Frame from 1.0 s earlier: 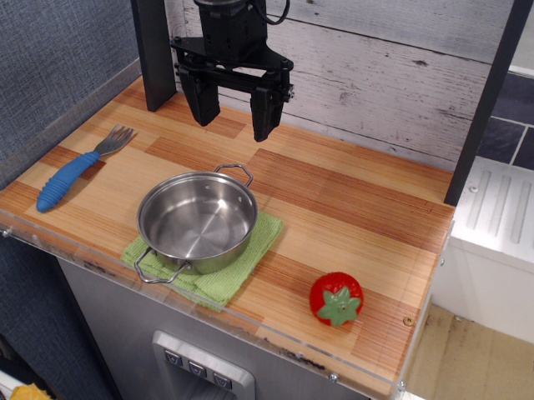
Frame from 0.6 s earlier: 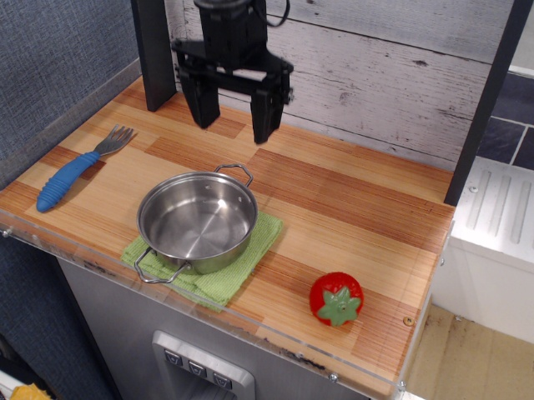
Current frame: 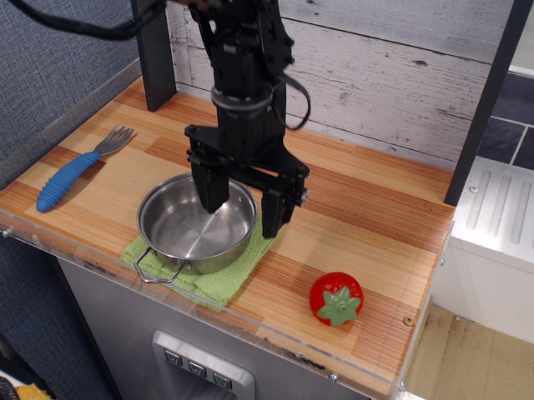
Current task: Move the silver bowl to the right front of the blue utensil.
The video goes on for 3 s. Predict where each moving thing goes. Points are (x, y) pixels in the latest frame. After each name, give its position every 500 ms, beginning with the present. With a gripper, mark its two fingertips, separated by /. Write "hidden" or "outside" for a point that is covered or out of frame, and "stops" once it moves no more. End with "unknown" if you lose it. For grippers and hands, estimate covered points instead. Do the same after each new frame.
silver pot with two handles: (198, 223) (199, 223) (204, 224) (208, 187) (161, 147) stops
black robot gripper: (213, 211)/(270, 238) (219, 240)/(267, 266) (242, 248)/(258, 260) (229, 178)/(243, 187) (187, 142)/(199, 149) (180, 136)/(204, 146) (174, 130)/(209, 143)

